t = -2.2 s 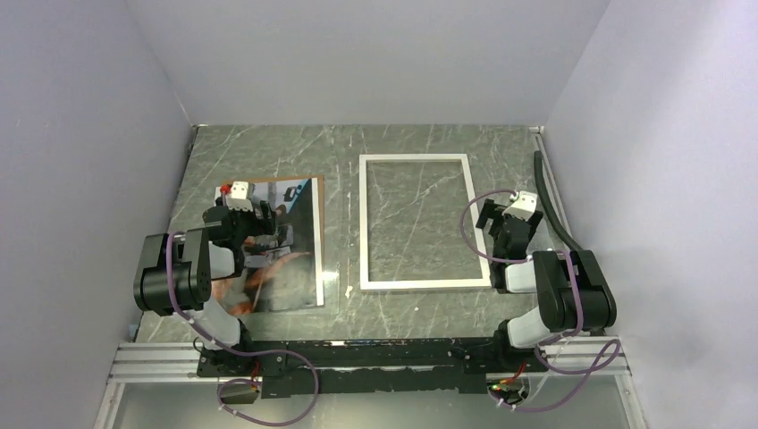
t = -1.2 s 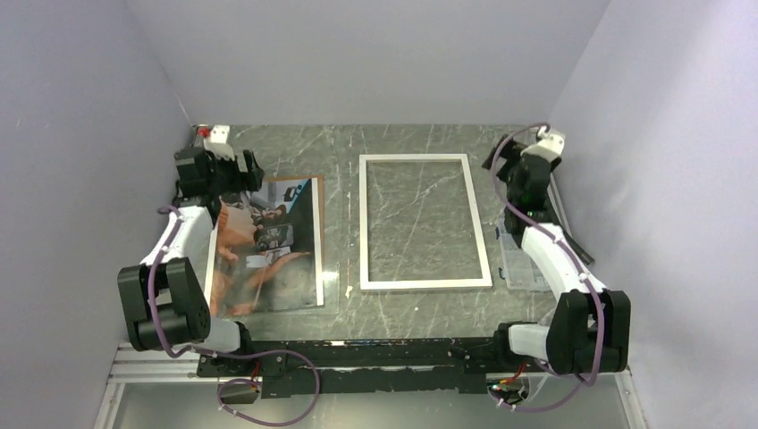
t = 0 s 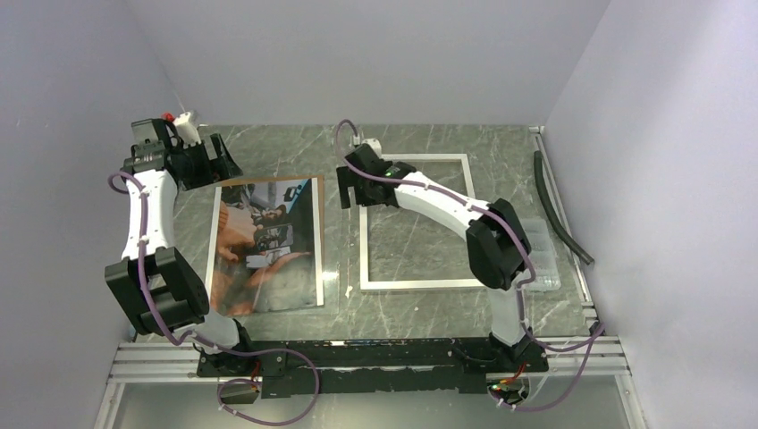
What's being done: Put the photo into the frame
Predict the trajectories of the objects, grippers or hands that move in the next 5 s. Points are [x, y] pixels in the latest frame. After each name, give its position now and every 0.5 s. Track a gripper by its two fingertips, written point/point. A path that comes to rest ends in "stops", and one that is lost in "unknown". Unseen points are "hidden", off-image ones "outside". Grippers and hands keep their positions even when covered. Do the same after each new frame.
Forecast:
wooden picture frame: [422, 219] [422, 219] [412, 218] [382, 199] [363, 194] [352, 198] [353, 199] [365, 198] [376, 198] [381, 198] [390, 197]
robot's left gripper: [212, 181]/[241, 172] [215, 188]/[243, 179] [214, 194]/[242, 185] [229, 204]/[255, 195] [260, 197]/[287, 194] [281, 187]/[307, 186] [293, 176]/[319, 178] [326, 161]/[353, 167] [339, 152]/[366, 159] [345, 153]/[372, 160] [357, 143]/[384, 151]
robot's right gripper: [349, 201]/[381, 197] [352, 221]/[379, 217] [353, 225]/[360, 224] [328, 200]/[335, 200] [314, 174]/[320, 177] [319, 167]/[323, 172] [330, 165]/[334, 171] [350, 151]/[365, 170] [371, 154]/[393, 167] [380, 161]/[407, 170] [381, 163]/[409, 171]

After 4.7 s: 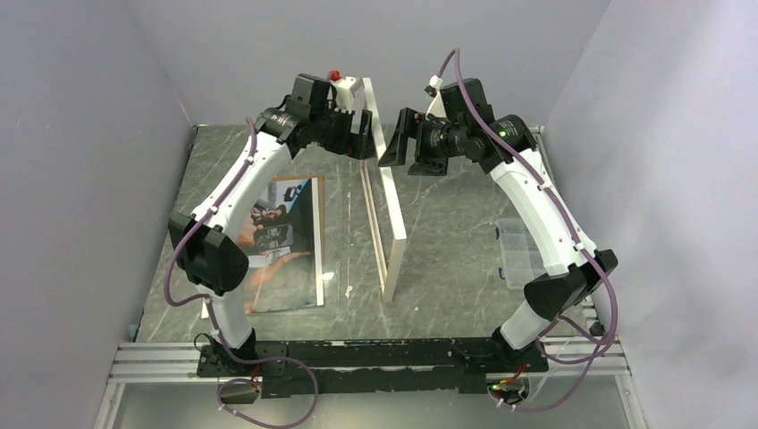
wooden picture frame: [383, 198] [397, 197] [402, 205] [399, 217] [396, 221] [401, 216] [405, 225] [411, 226] stops
robot's left gripper: [349, 146]/[376, 153] [354, 146]/[381, 154] [312, 182]/[340, 190] [308, 204]/[334, 215] [303, 209]/[329, 221] [304, 215]/[328, 228] [317, 220]/[339, 236] [326, 226]/[346, 243] [249, 179]/[279, 189] [181, 232]/[209, 231] [185, 243]/[208, 243]
robot's right gripper: [381, 163]/[409, 171] [390, 166]/[415, 172] [429, 195]/[438, 196] [444, 228]/[452, 228] [445, 240]/[453, 240] [458, 241]/[465, 241] [460, 245]/[474, 245] [450, 231]/[475, 235] [372, 216]/[400, 218] [311, 222]/[338, 221] [314, 219]/[341, 219]

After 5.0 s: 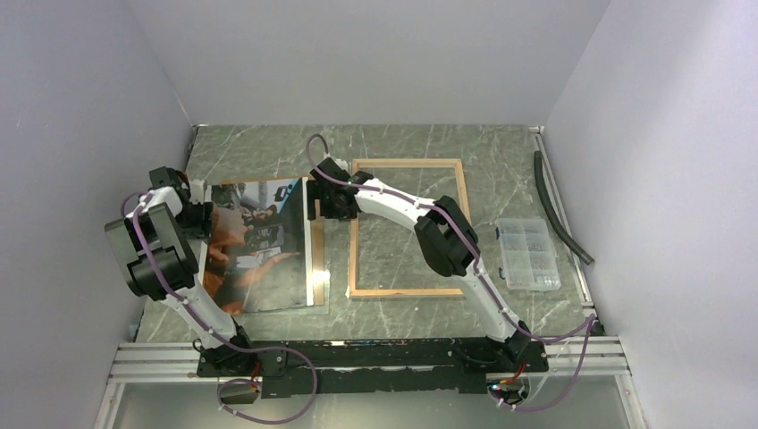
clear plastic sheet: [274, 248] [274, 248] [274, 248] [271, 243] [268, 238] [274, 229] [300, 221] [362, 216] [416, 215] [419, 220] [417, 224]
robot's left gripper: [185, 243]/[208, 243] [191, 240]/[212, 239] [193, 240]/[212, 240] [194, 239]/[212, 240] [191, 238]/[214, 239] [201, 237]/[227, 237] [209, 240]/[233, 242] [215, 233]/[238, 235] [315, 206]/[337, 223] [321, 219]/[340, 239] [295, 206]/[313, 227]
robot's right gripper: [313, 218]/[340, 218] [305, 217]/[331, 220] [306, 212]/[328, 221] [294, 202]/[312, 213] [297, 211]/[300, 212] [307, 205]/[307, 205] [330, 190]/[330, 190] [417, 176]/[417, 176] [459, 189]/[459, 189] [466, 197]/[466, 197] [461, 206]/[461, 206]

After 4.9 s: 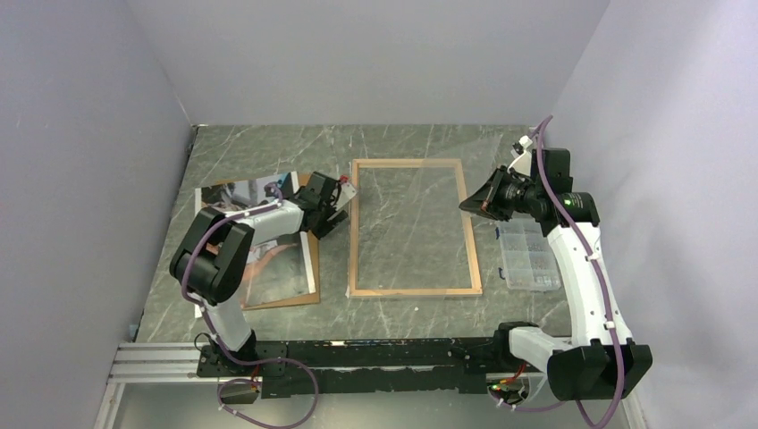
wooden picture frame: [411, 226] [410, 227] [408, 228] [403, 228] [394, 230] [389, 233] stops
printed photo: [251, 242] [240, 243] stops
brown backing board: [258, 241] [246, 241] stops
clear plastic sheet: [417, 224] [415, 225] [413, 226] [409, 227] [403, 228] [395, 213] [379, 198] [382, 223] [385, 226] stops
robot's left gripper: [300, 207]/[318, 228] [295, 208]/[317, 228] [333, 223]/[356, 235] [338, 231]/[351, 239] [333, 232]/[341, 237] [310, 197]/[335, 206] [244, 167]/[273, 167] [257, 201]/[284, 201] [286, 211]/[311, 217] [300, 219]/[320, 225] [300, 221]/[320, 228]
robot's right gripper: [461, 205]/[461, 206] [458, 210]/[459, 210] [460, 209]/[460, 209] [458, 214]/[458, 214] [449, 214]/[450, 214] [442, 191]/[442, 191] [406, 165]/[406, 165] [415, 200]/[415, 201] [416, 206]/[416, 206] [425, 210]/[425, 210] [427, 212]/[427, 212]

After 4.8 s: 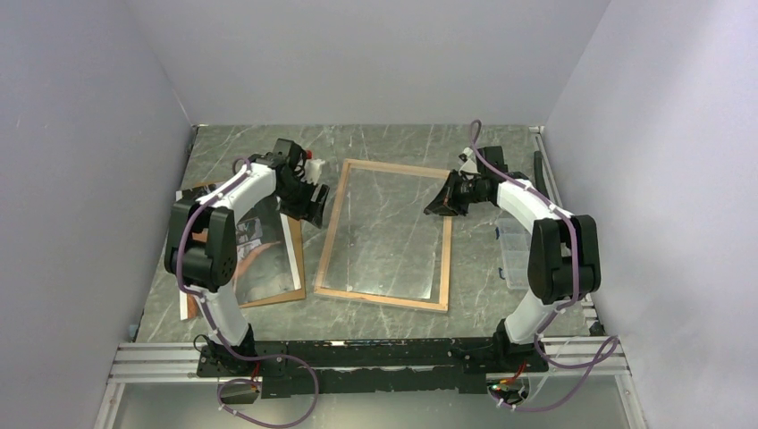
robot's left gripper: [300, 219]/[321, 226] [302, 222]/[320, 228] [304, 222]/[322, 229] [306, 224]/[323, 231] [307, 226]/[323, 233] [308, 227]/[323, 234] [312, 239]/[322, 243] stops
robot's right gripper: [426, 211]/[427, 211] [427, 210]/[427, 210] [429, 214]/[429, 215] [431, 213]/[431, 213] [432, 211]/[432, 211] [432, 206]/[432, 207] [426, 204]/[429, 207] [419, 204]/[429, 218] [423, 220]/[431, 230] [414, 212]/[426, 225] [413, 205]/[422, 219]

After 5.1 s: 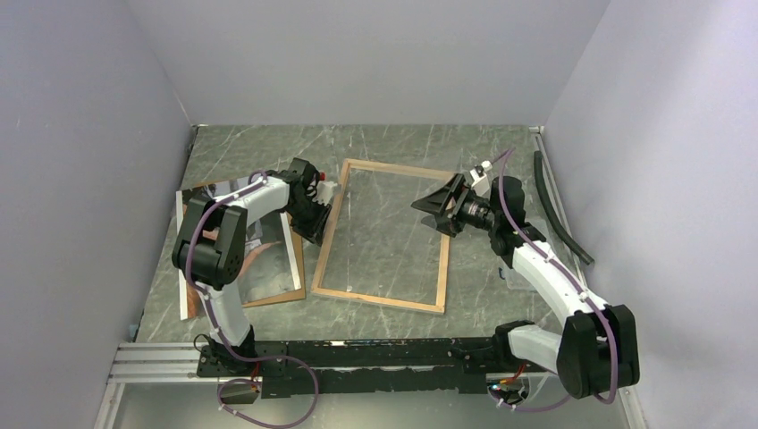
clear plastic sheet: [388, 231] [388, 231] [388, 231] [388, 231] [388, 227] [383, 216] [381, 213] [379, 226] [379, 229] stops
robot's left gripper: [315, 242]/[321, 244] [315, 240]/[321, 243] [315, 240]/[320, 243] [315, 241]/[320, 243] [315, 238]/[320, 241] [306, 234]/[311, 235] [298, 229]/[302, 230] [300, 230]/[302, 230] [311, 238]/[313, 239] stops
robot's right gripper: [413, 204]/[422, 219] [399, 203]/[418, 217] [392, 210]/[414, 222] [390, 196]/[416, 207] [398, 205]/[407, 209] [407, 199]/[408, 199] [410, 179]/[410, 179] [411, 218]/[411, 218] [412, 215]/[412, 215] [412, 213]/[412, 213] [421, 218]/[421, 218]

